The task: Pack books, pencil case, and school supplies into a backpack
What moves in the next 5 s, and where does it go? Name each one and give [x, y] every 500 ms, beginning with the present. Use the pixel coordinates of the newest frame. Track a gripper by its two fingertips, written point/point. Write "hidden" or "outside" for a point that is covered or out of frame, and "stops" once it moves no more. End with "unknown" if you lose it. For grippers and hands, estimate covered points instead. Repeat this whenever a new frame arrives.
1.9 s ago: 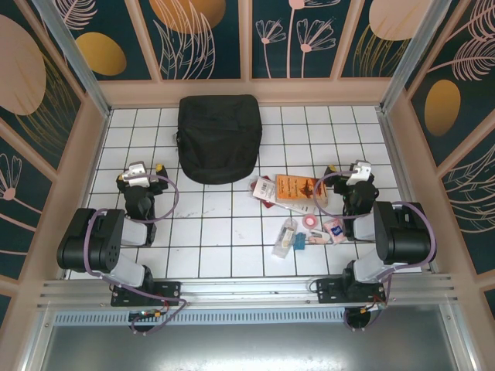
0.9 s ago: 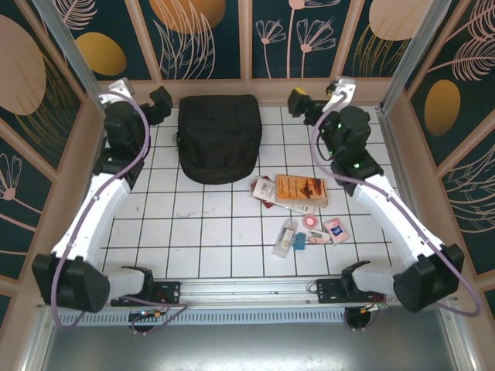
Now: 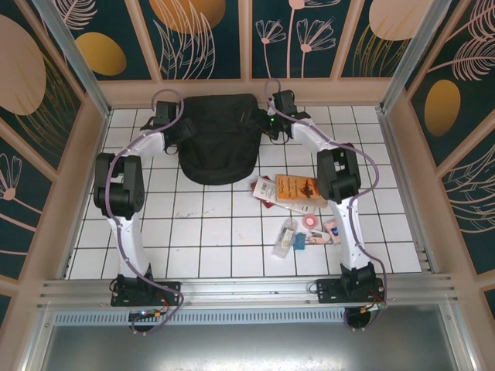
black backpack: [220, 138] [215, 149] [212, 153] [210, 155] [210, 155] [210, 155] [210, 155] [210, 155] [208, 155] [204, 157] [201, 160]
left gripper: [175, 128]/[193, 130] [172, 144]/[189, 147] [166, 146]/[182, 149] [166, 148]/[182, 155] [178, 154]/[193, 167] [187, 161]/[196, 178] [189, 163]/[197, 180] [186, 160]/[196, 177] [184, 161]/[196, 176] [184, 169]/[198, 182] [185, 175]/[201, 185]
right gripper: [243, 119]/[254, 112] [236, 124]/[247, 114] [245, 148]/[254, 138] [250, 166]/[257, 156] [251, 173]/[257, 163] [254, 175]/[260, 164] [250, 177]/[257, 166] [242, 175]/[249, 165] [236, 172]/[244, 162] [235, 165]/[243, 155] [235, 158]/[243, 148]

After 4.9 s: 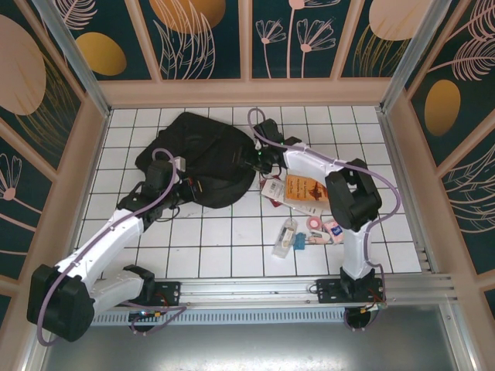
left gripper: [184, 176]/[200, 186] [189, 168]/[210, 177] [166, 164]/[180, 172] [156, 164]/[168, 168] [169, 170]/[179, 175] [181, 175]/[188, 178] [179, 174]/[185, 176] [181, 176]/[185, 178] [179, 174]/[184, 177] stops
right gripper: [234, 159]/[243, 150] [241, 147]/[247, 137] [197, 177]/[205, 165] [197, 187]/[202, 176] [204, 189]/[206, 182] [206, 192]/[207, 186] [206, 194]/[207, 189] [208, 193]/[208, 188] [217, 189]/[216, 183] [235, 179]/[236, 174] [250, 170]/[250, 164]

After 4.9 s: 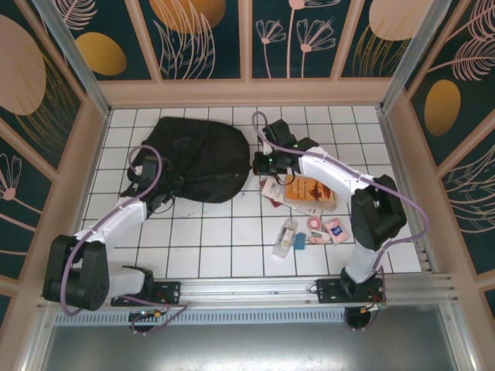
black backpack: [193, 159] [201, 143] [206, 140] [198, 144] [197, 145] [196, 145] [195, 145] [194, 147] [193, 148] stops
left gripper: [178, 175]/[183, 179] [183, 151]/[187, 155] [185, 138]/[190, 142] [178, 159]/[183, 163] [179, 171]/[184, 175] [182, 172]/[186, 175] [178, 175]/[182, 179] [176, 175]/[180, 179] [174, 176]/[179, 180] stops
right gripper: [252, 168]/[253, 163] [242, 177]/[241, 168] [217, 175]/[218, 169] [191, 173]/[193, 166] [192, 188]/[193, 181] [193, 192]/[193, 185] [196, 192]/[196, 187] [207, 185]/[207, 179] [226, 169]/[226, 164] [223, 174]/[223, 167] [214, 174]/[216, 164]

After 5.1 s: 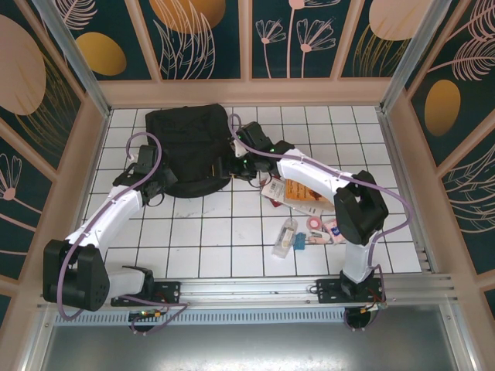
right gripper: [213, 174]/[215, 164] [235, 165]/[237, 153] [225, 166]/[228, 155] [215, 168]/[218, 157] [195, 168]/[199, 156] [189, 169]/[191, 157] [197, 182]/[195, 171] [208, 181]/[205, 170] [218, 178]/[216, 167] [228, 172]/[228, 163] [229, 174]/[230, 165]

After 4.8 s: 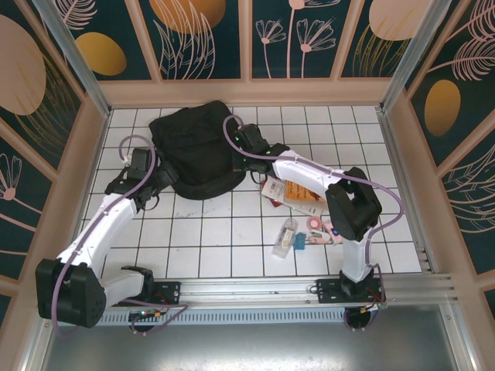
black backpack: [199, 149] [198, 154] [200, 158] [212, 154] [225, 150] [227, 149] [226, 150] [224, 151] [222, 152] stops
left gripper: [168, 166]/[177, 177] [167, 164]/[176, 175] [167, 163]/[177, 173] [174, 160]/[183, 169] [181, 157]/[190, 166] [182, 163]/[189, 170] [181, 166]/[187, 172] [180, 168]/[185, 173] [179, 169]/[184, 173] stops
right gripper: [234, 169]/[235, 160] [220, 180]/[222, 172] [208, 187]/[210, 181] [204, 182]/[207, 175] [200, 177]/[203, 169] [200, 180]/[202, 173] [207, 184]/[209, 178] [217, 188]/[219, 181] [227, 189]/[228, 183] [232, 184]/[234, 177] [237, 178]/[239, 171]

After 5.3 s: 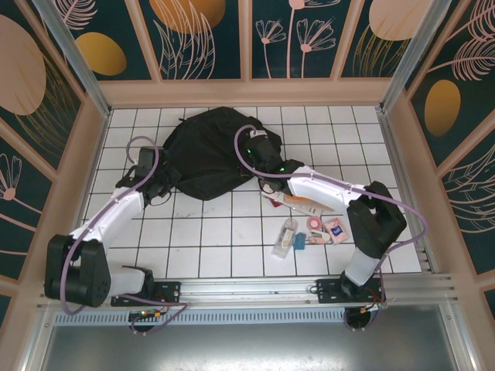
black backpack: [219, 152] [216, 156] [214, 159] [213, 159] [213, 159] [211, 159] [208, 160] [204, 160] [201, 161] [200, 164] [198, 166]
left gripper: [176, 172]/[180, 175] [174, 157]/[184, 161] [174, 147]/[187, 150] [175, 149]/[187, 155] [177, 151]/[188, 160] [178, 153]/[188, 163] [176, 153]/[185, 161] [174, 154]/[183, 159] [173, 153]/[181, 157] stops
right gripper: [241, 175]/[242, 168] [240, 161]/[244, 150] [240, 150]/[245, 137] [239, 157]/[244, 144] [238, 163]/[243, 151] [237, 167]/[242, 156] [234, 160]/[240, 149] [232, 153]/[237, 142] stops

